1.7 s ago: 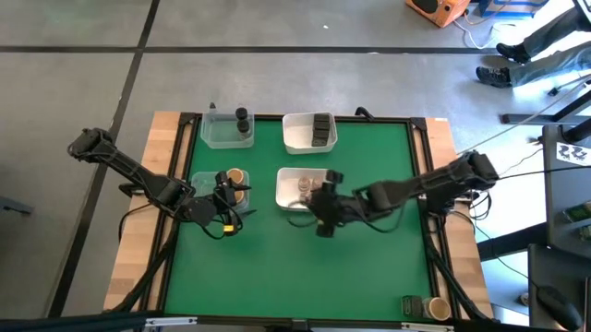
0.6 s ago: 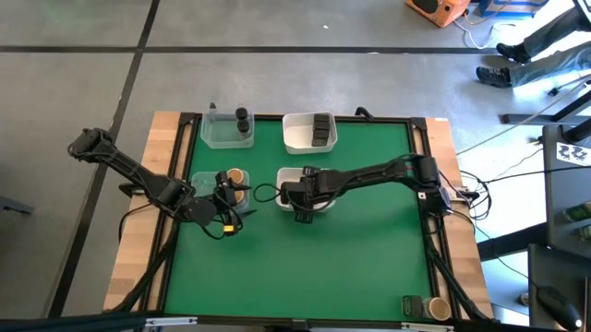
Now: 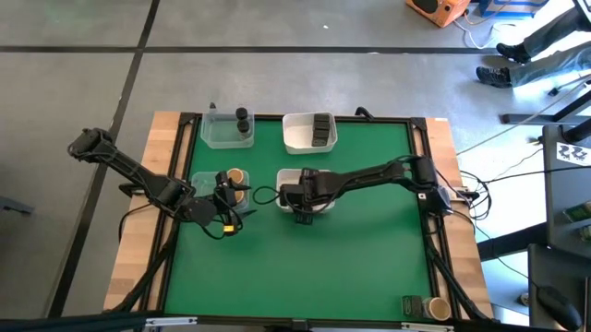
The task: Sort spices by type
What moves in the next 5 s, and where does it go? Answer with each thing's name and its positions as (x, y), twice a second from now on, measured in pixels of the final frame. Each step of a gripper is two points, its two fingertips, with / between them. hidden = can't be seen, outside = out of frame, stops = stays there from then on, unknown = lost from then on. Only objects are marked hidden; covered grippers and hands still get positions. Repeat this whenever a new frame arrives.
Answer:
robot's left gripper: (252, 189)/(257, 209) (252, 189)/(257, 210) (254, 190)/(259, 211) (263, 201)/(266, 222) stops
robot's right gripper: (299, 206)/(302, 189) (332, 233)/(334, 213) (360, 269)/(367, 249) (395, 310)/(406, 300) (413, 309)/(413, 308) (419, 309)/(420, 309) (412, 297)/(413, 296) (392, 261)/(392, 260) (399, 269)/(400, 268) (398, 280)/(417, 272) (393, 283)/(411, 277)

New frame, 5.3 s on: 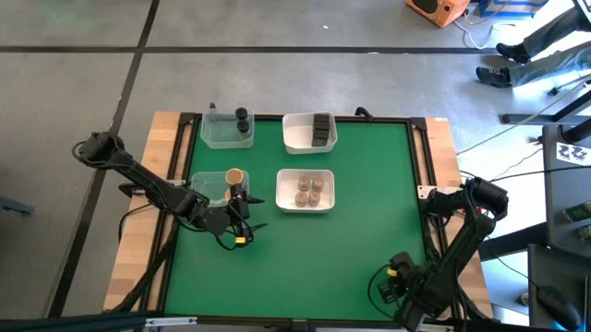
robot's left gripper: (265, 203)/(268, 223) (265, 200)/(267, 221) (258, 192)/(260, 213) (256, 190)/(260, 211) (251, 181)/(254, 202) (248, 174)/(252, 194) (248, 173)/(252, 193) (248, 173)/(252, 193) (249, 177)/(252, 197) (261, 191)/(261, 213) (271, 207)/(271, 229)
robot's right gripper: (396, 280)/(405, 276) (371, 260)/(376, 254) (340, 212)/(343, 204) (325, 160)/(326, 152) (304, 131)/(306, 124) (305, 125)/(307, 118) (305, 132)/(307, 126) (305, 131)/(309, 120) (315, 171)/(317, 155) (342, 236)/(344, 219) (369, 280)/(375, 263)

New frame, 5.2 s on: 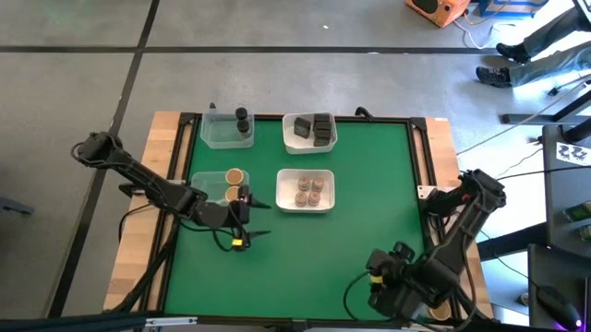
glass jar with wooden lid: (433, 308) hidden hidden hidden hidden hidden (351, 269) (305, 240) (293, 240) (283, 239) (281, 237)
robot's left gripper: (271, 209)/(271, 231) (271, 211)/(270, 233) (271, 210)/(270, 233) (271, 210)/(270, 233) (270, 210)/(269, 233) (270, 210)/(269, 233) (264, 214)/(262, 236) (259, 214)/(258, 235) (259, 214)/(258, 235) (263, 217)/(262, 238) (269, 226)/(269, 242)
robot's right gripper: (372, 287)/(379, 270) (409, 315)/(424, 291) (411, 320)/(427, 297) (430, 320)/(439, 293) (437, 318)/(445, 292) (419, 312)/(427, 294) (356, 274)/(364, 258) (312, 240)/(319, 223) (303, 242)/(308, 225) (292, 241)/(298, 223) (292, 239)/(297, 222)

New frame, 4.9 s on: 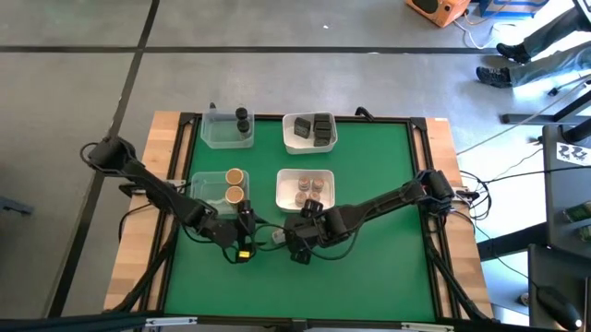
glass jar with wooden lid: (282, 237) (281, 239) (280, 236) (281, 243) (279, 250) (277, 251) (277, 251) (274, 248) (256, 225) (223, 185) (211, 173)
robot's left gripper: (268, 224)/(268, 243) (274, 236)/(274, 240) (276, 236)/(276, 240) (270, 234)/(268, 248) (268, 229)/(266, 245) (276, 237)/(272, 255) (284, 241)/(279, 262) (284, 245)/(279, 262) (261, 216)/(260, 234) (223, 170)/(227, 187) (209, 163)/(219, 175)
robot's right gripper: (292, 239)/(297, 222) (289, 240)/(294, 222) (281, 242)/(285, 224) (280, 250)/(284, 229) (283, 250)/(287, 225) (309, 251)/(317, 227) (318, 254)/(331, 232) (316, 252)/(329, 230) (315, 250)/(329, 229) stops

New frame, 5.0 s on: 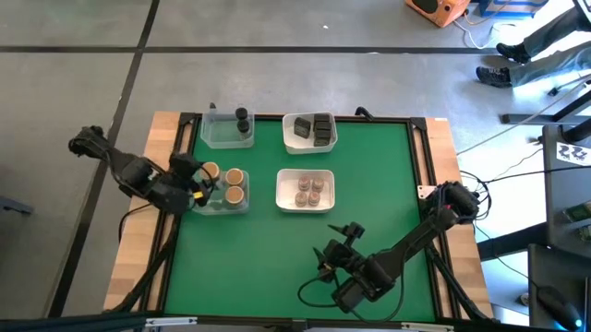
glass jar with wooden lid: (211, 173) (217, 182) (220, 187) stops
robot's left gripper: (209, 163)/(219, 175) (217, 175)/(227, 186) (217, 179)/(227, 194) (223, 179)/(228, 197) (235, 195)/(235, 203) (235, 204)/(235, 205) (231, 200)/(231, 200) (229, 197)/(229, 197) (225, 196)/(225, 196) (232, 191)/(232, 191) (233, 183)/(233, 183)
robot's right gripper: (314, 246)/(328, 225) (314, 246)/(328, 225) (314, 247)/(328, 226) (308, 246)/(320, 225) (311, 208)/(312, 199) (307, 195)/(307, 193) (329, 181)/(329, 181) (352, 177)/(352, 176) (363, 179)/(363, 179) (363, 182)/(363, 182) (362, 185)/(362, 185)

